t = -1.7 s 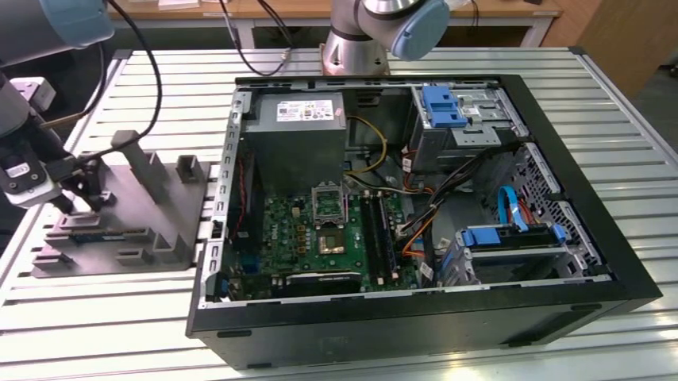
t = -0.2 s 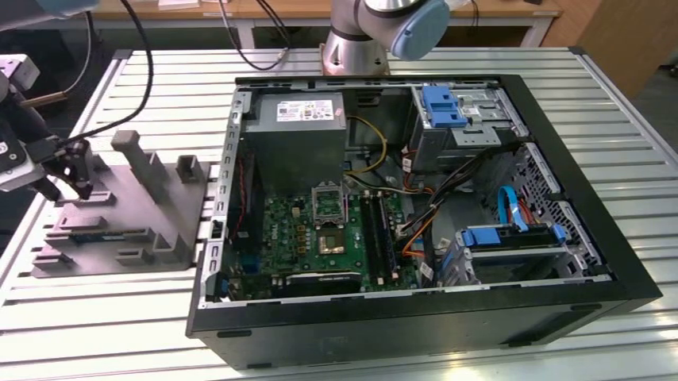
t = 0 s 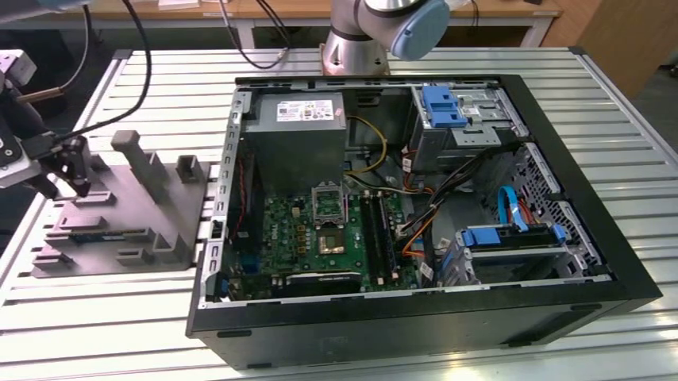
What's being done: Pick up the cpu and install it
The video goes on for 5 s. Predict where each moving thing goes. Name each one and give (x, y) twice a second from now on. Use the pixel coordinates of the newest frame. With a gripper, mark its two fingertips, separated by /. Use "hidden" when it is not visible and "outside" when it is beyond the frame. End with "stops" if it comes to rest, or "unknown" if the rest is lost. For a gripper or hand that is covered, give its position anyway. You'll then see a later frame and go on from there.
silver cpu chip: (66, 188) (60, 183) (53, 177) (46, 171) (39, 165) (32, 158) (25, 150) (17, 141) (8, 133) (2, 126) (0, 121)
gripper: (88, 198)/(61, 200) (82, 192)/(55, 194) (76, 185)/(48, 188) (70, 179)/(41, 181) (64, 173)/(34, 175) (58, 166)/(27, 169) (51, 159)/(19, 162) (43, 151)/(10, 153) (35, 142)/(1, 145) (27, 135)/outside (19, 127)/outside

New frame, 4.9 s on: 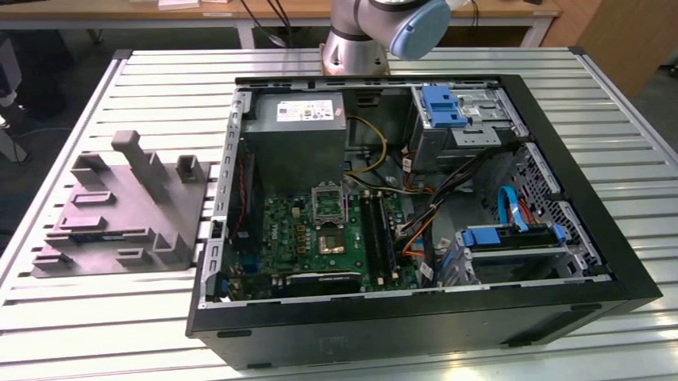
silver cpu chip: (0, 121) hidden hidden hidden hidden (1, 110) (4, 109) (7, 108) (11, 108) (19, 108) (31, 108)
gripper: (21, 129)/outside (13, 121)/outside (11, 119)/outside (11, 118)/outside (15, 118)/outside (23, 118)/outside (28, 118)/outside (33, 119)/outside (39, 119)/(4, 121) (48, 119)/(12, 121) (58, 119)/(23, 121)

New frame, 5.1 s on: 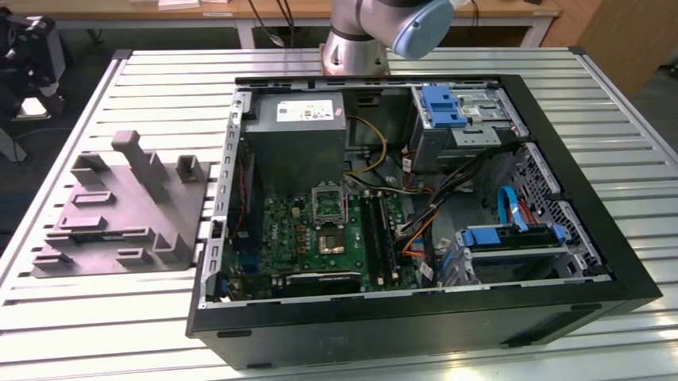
silver cpu chip: (33, 108) (42, 109) (51, 109) (58, 109) (66, 109) (74, 109) (82, 109) (91, 110) (100, 111) (109, 112) (128, 112)
gripper: (60, 119)/(25, 121) (69, 119)/(34, 122) (80, 119)/(45, 121) (93, 119)/(58, 121) (102, 119)/(67, 121) (103, 119)/(68, 121) (104, 120)/(69, 122) (105, 124)/(70, 126) (117, 124)/(82, 127) (133, 124)/(99, 126) (153, 123)/(119, 125)

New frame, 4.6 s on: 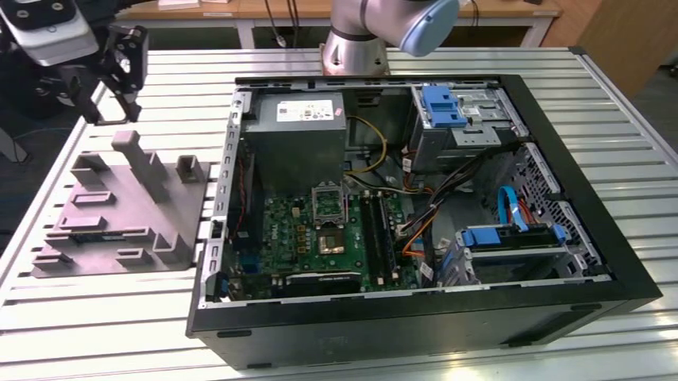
silver cpu chip: (111, 112) (132, 112) (153, 112) (174, 112) (194, 112) (215, 112) (235, 111) (245, 112) (255, 114) (269, 115) (284, 117)
gripper: (137, 123)/(103, 126) (157, 123)/(123, 125) (178, 122)/(144, 124) (198, 122)/(164, 124) (218, 121)/(184, 123) (238, 120)/(205, 123) (257, 120)/(224, 122) (272, 120)/(240, 122) (278, 121)/(246, 124) (280, 128)/(247, 131) (294, 130)/(262, 132)

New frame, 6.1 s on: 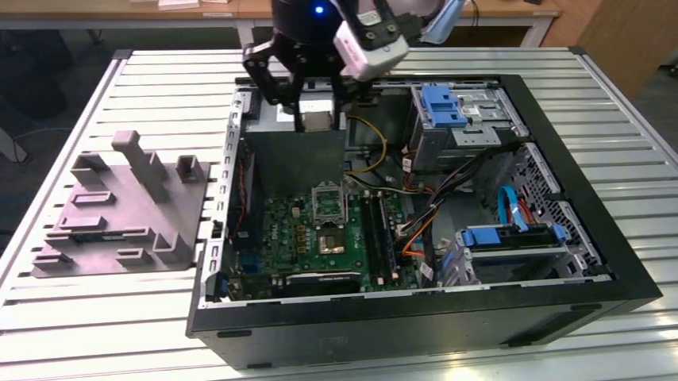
silver cpu chip: (317, 122) (323, 122) (329, 122) (335, 123) (340, 125) (341, 135) (341, 145) (342, 148) (342, 152) stops
gripper: (337, 129)/(305, 131) (354, 129)/(322, 131) (358, 129)/(327, 131) (358, 129)/(327, 131) (358, 129)/(327, 131) (359, 138)/(328, 141) (360, 153)/(329, 156) (361, 160)/(330, 162) stops

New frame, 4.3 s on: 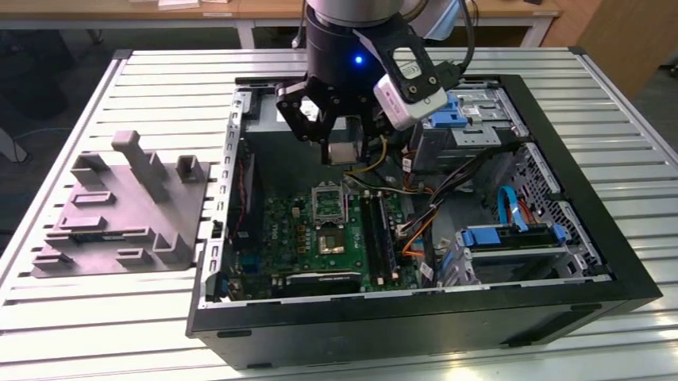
silver cpu chip: (342, 153) (342, 155) (342, 157) (342, 163) (342, 169) (342, 176) (342, 181) (342, 186) (341, 191) (341, 196) (341, 200)
gripper: (361, 160)/(330, 163) (361, 160)/(330, 163) (361, 164)/(330, 167) (361, 171)/(330, 173) (361, 176)/(330, 178) (361, 185)/(331, 187) (361, 190)/(331, 192) (360, 195)/(330, 196) (359, 199)/(330, 201) (359, 203)/(330, 205) (359, 207)/(330, 208)

